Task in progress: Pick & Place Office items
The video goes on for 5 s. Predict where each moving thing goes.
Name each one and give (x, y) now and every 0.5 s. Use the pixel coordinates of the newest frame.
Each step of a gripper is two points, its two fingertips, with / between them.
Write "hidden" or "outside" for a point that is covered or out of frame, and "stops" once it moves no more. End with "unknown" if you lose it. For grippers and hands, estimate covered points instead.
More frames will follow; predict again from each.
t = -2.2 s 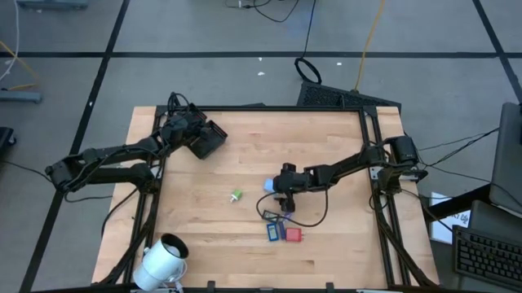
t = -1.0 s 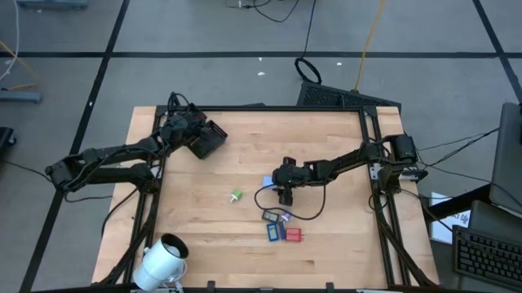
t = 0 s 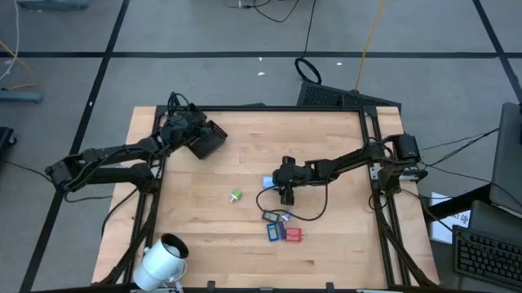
light blue charger block: (270, 181) (266, 172) (265, 162) (267, 158) (265, 159) stops
robot's left gripper: (203, 121)/(209, 123) (204, 122)/(210, 123) (219, 124)/(223, 127) (234, 159)/(233, 168) (234, 150)/(236, 161) (245, 149)/(248, 161) (263, 153)/(265, 166) (262, 147)/(266, 160) stops
robot's right gripper: (272, 188)/(273, 178) (268, 183)/(269, 172) (268, 165)/(270, 153) (270, 166)/(270, 154) (267, 162)/(269, 151) stops

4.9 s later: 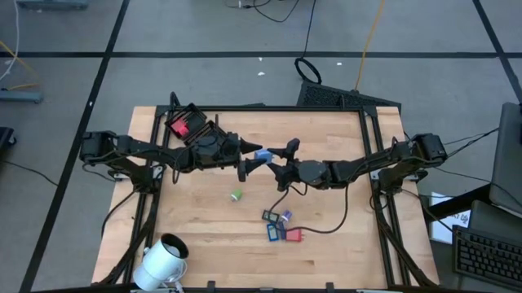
light blue charger block: (263, 155) (263, 155) (263, 154) (263, 153) (263, 149) (245, 133) (211, 120) (187, 119) (181, 120) stops
robot's left gripper: (262, 146)/(266, 159) (262, 147)/(266, 159) (262, 149)/(265, 156) (263, 149)/(265, 155) (262, 146)/(264, 151) (246, 128)/(249, 133) (205, 117)/(210, 119) (184, 118)/(190, 118) (178, 120)/(184, 120) (177, 121)/(183, 121) (172, 120)/(181, 120)

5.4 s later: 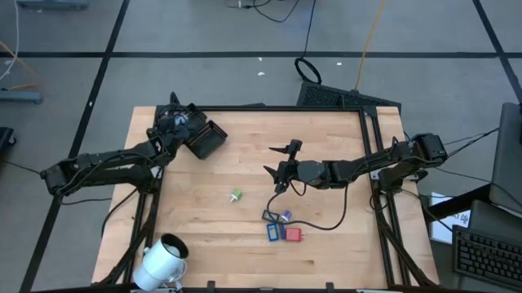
light blue charger block: (181, 120) (193, 119) stops
red charger block: (294, 234) (294, 234) (294, 234) (294, 234) (294, 234) (295, 239) (295, 232) (294, 226) (294, 225) (293, 211) (289, 178)
robot's left gripper: (171, 120)/(181, 120) (174, 121)/(182, 120) (193, 118)/(202, 119) (203, 118)/(211, 121) (210, 119)/(219, 125) (211, 117)/(219, 123) (212, 119)/(220, 124) (217, 127)/(224, 134) (218, 130)/(225, 137) (224, 133)/(228, 144) (225, 134)/(228, 143)
robot's right gripper: (264, 165)/(270, 148) (264, 165)/(270, 148) (266, 197)/(265, 179) (294, 226)/(290, 210) (298, 239)/(297, 222) (298, 250)/(296, 234) (292, 239)/(293, 222) (295, 224)/(296, 210) (297, 226)/(298, 212) (298, 224)/(299, 213) (289, 186)/(290, 174)

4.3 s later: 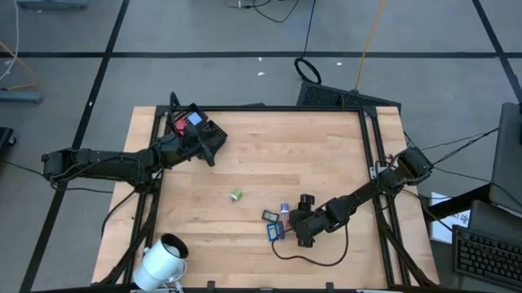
red charger block: (294, 225) (291, 192) (281, 162) (270, 148) (270, 151) (270, 154) (270, 154) (276, 156) (289, 150) (303, 143) (308, 141)
robot's left gripper: (220, 130)/(226, 139) (225, 134)/(228, 144) (232, 142)/(236, 151) (248, 139)/(256, 150) (256, 144)/(261, 155) (267, 147)/(273, 158) (270, 147)/(276, 159) (251, 131)/(259, 147) (230, 129)/(238, 144) (216, 125)/(223, 140) (211, 125)/(218, 140)
robot's right gripper: (297, 225)/(298, 211) (295, 209)/(296, 197) (272, 165)/(273, 153) (268, 149)/(269, 138) (267, 156)/(268, 145) (266, 159)/(267, 147) (266, 159)/(267, 147) (273, 161)/(275, 149) (284, 154)/(287, 143) (298, 148)/(302, 138) (303, 146)/(306, 136)

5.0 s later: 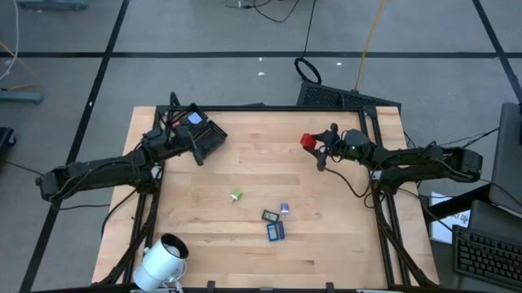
red charger block: (308, 141) (308, 140) (303, 150) (300, 166) (312, 193) (329, 201) (342, 211) (312, 195) (290, 175) (295, 150) (290, 160)
robot's right gripper: (303, 146)/(306, 136) (302, 145)/(306, 136) (298, 152)/(301, 143) (299, 173)/(295, 165) (318, 205)/(306, 198) (336, 209)/(321, 200) (348, 218)/(332, 209) (324, 221)/(311, 211) (284, 177)/(284, 164) (292, 150)/(298, 139) (283, 170)/(285, 158)

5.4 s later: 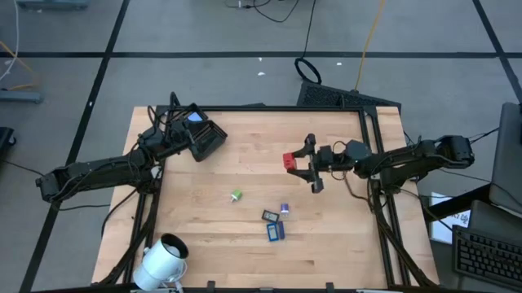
red charger block: (290, 161) (289, 169) (276, 172) (275, 150) (272, 152) (270, 151) (269, 148) (256, 142) (226, 130) (196, 118) (188, 117)
robot's left gripper: (210, 122)/(216, 135) (213, 125)/(217, 138) (223, 133)/(224, 142) (248, 139)/(252, 148) (266, 145)/(270, 157) (267, 146)/(271, 156) (268, 148)/(270, 153) (265, 139)/(267, 143) (239, 126)/(243, 131) (192, 117)/(197, 119) (182, 120)/(188, 121)
robot's right gripper: (288, 170)/(286, 157) (286, 176)/(285, 162) (272, 178)/(273, 166) (272, 153)/(275, 143) (268, 155)/(271, 146) (266, 156)/(270, 146) (264, 158)/(270, 146) (271, 156)/(279, 141) (272, 158)/(279, 143) (270, 158)/(277, 143) (268, 157)/(274, 142)

